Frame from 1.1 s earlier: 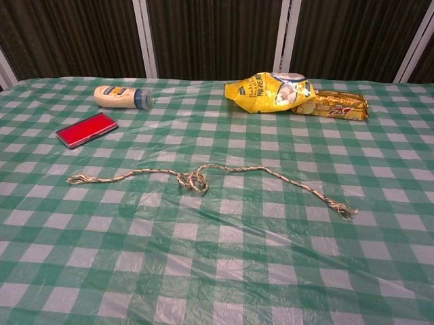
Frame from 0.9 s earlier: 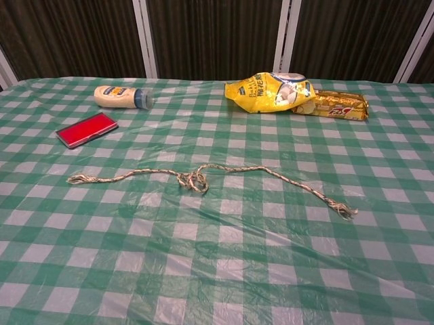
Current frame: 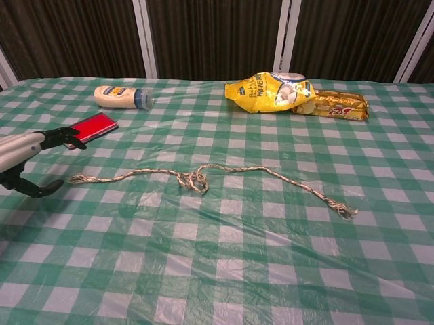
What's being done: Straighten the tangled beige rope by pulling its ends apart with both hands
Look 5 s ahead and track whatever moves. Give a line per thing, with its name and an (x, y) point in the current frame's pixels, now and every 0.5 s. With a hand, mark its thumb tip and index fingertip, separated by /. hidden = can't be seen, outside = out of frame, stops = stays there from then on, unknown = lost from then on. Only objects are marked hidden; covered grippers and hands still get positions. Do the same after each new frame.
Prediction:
left hand: (63, 181)/(86, 148) (81, 181)/(94, 167) (88, 181)/(96, 175) (89, 183)/(93, 179) (85, 180)/(87, 177) (76, 179)/(77, 177) (72, 179)/(73, 176) (71, 178)/(73, 176) (71, 178)/(73, 176) (69, 176)/(71, 173) (50, 165)/(52, 162)
right hand: outside outside outside outside outside (355, 208)/(341, 191) (336, 208)/(325, 194) (334, 210)/(324, 197) (333, 210)/(329, 202) (337, 203)/(337, 198) (377, 181)/(376, 176)

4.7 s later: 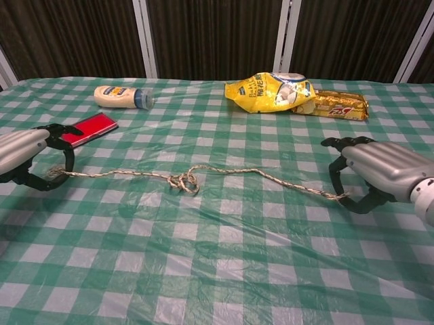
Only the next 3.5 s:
beige rope: (195, 178) (212, 179) (221, 176) (227, 176) (230, 181) (232, 187) stops
left hand: (68, 174)/(69, 171) (39, 159)/(41, 156) (21, 160)/(23, 158) (14, 163)/(16, 160) (17, 170)/(19, 167) (16, 174)/(17, 158) (10, 169)/(7, 125) outside
right hand: (341, 199)/(340, 194) (401, 169)/(399, 165) outside outside outside outside outside outside

